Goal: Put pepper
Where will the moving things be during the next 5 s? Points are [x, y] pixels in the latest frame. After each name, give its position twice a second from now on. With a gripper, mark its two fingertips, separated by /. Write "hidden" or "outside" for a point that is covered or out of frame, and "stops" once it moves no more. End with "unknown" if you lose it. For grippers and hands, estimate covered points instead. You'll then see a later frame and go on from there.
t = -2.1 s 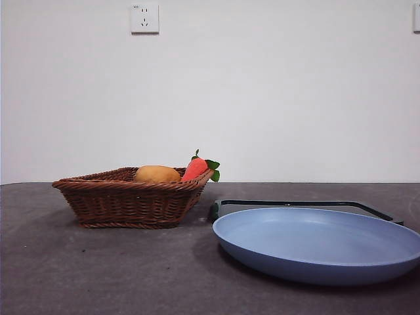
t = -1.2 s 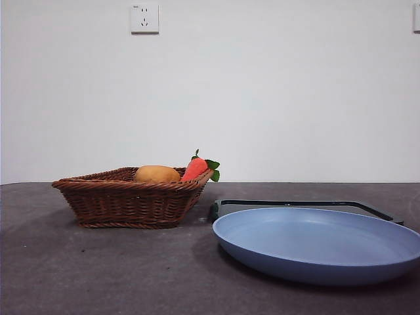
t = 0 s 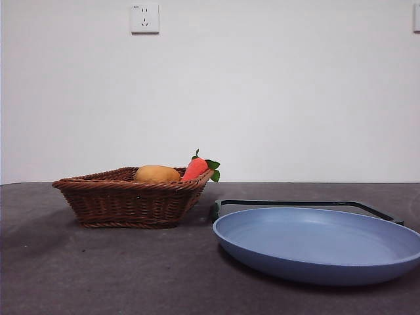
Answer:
blue plate: [318, 246] [318, 246] [318, 246] [318, 247] [322, 194] [333, 75] [337, 60] [336, 59] [335, 62] [319, 130] [282, 145]
green pepper: hidden hidden hidden hidden hidden hidden hidden hidden [147, 166] [186, 72] [239, 121]
left gripper: outside outside outside outside [0, 51]/[35, 45] [103, 125]/[141, 116] [113, 190]/[150, 185] [112, 206]/[141, 201] [130, 170]/[151, 170] [166, 77]/[193, 73] [216, 126]/[245, 126]
right gripper: outside outside [376, 208]/[417, 220] [385, 241]/[402, 247] [388, 177]/[396, 182] [409, 65]/[416, 71] [415, 50]/[419, 56] [415, 49]/[419, 55] [415, 52]/[419, 59] [385, 122]/[392, 126] [349, 144]/[355, 147]

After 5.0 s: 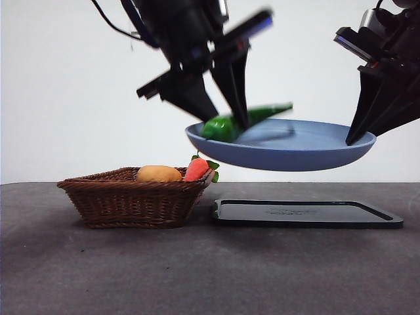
blue plate: [281, 145] [277, 150] [293, 146] [306, 182] [306, 200] stops
green pepper: [241, 123] [246, 139] [265, 137] [289, 175] [293, 194] stops
left gripper: [219, 128]/[247, 129] [211, 140]/[249, 139] [199, 67]/[233, 47] outside outside outside outside outside outside outside outside
right gripper: [348, 144]/[354, 148] [346, 147]/[352, 150] [359, 146]/[365, 149] [362, 181]/[368, 184] [356, 199]/[371, 205] [356, 88]/[379, 100] outside outside outside outside outside

